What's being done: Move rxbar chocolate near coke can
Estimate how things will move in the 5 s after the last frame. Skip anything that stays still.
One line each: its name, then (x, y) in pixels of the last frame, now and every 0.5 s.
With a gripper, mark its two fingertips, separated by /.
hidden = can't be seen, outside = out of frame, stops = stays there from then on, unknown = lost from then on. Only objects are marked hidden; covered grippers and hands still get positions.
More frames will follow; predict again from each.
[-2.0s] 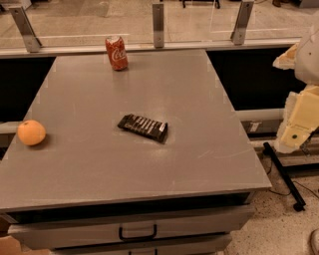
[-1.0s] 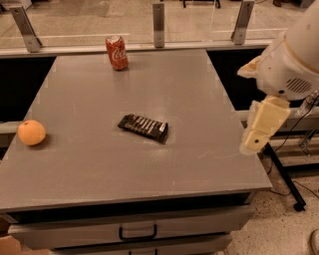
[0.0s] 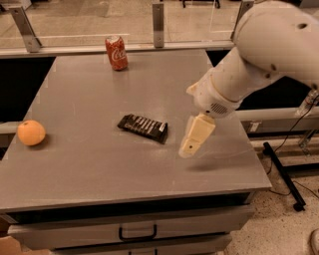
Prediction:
robot gripper: (184, 154)/(188, 91) (170, 148)/(174, 100) (157, 141)/(160, 109) (147, 134)/(150, 117) (146, 126)/(147, 122) (145, 125)/(147, 122) (145, 125)/(147, 122) (144, 138)/(149, 110) (146, 149)/(154, 100) (147, 153)/(156, 101) (145, 147)/(153, 109)

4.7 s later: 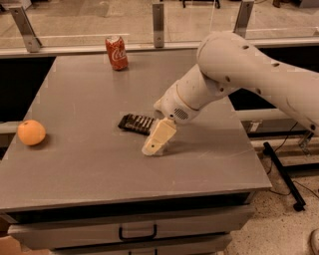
black chocolate rxbar: (143, 126) (143, 126) (142, 127) (146, 119) (159, 92) (161, 88) (168, 75) (171, 64) (167, 63) (162, 64) (154, 66)
robot gripper: (146, 152)/(155, 106) (145, 144)/(151, 111) (144, 139)/(149, 116) (149, 127)/(152, 109) (162, 101)/(165, 81) (164, 97)/(168, 77) (171, 83)/(174, 65) (174, 71)/(177, 55) (170, 69)/(173, 55) (164, 70)/(168, 57) (156, 72)/(159, 59)

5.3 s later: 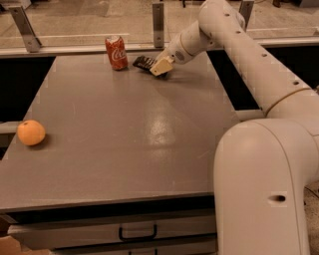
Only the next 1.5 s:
robot gripper: (153, 72)/(156, 59) (148, 74)/(154, 57) (143, 80)/(155, 50) (154, 78)/(171, 37)

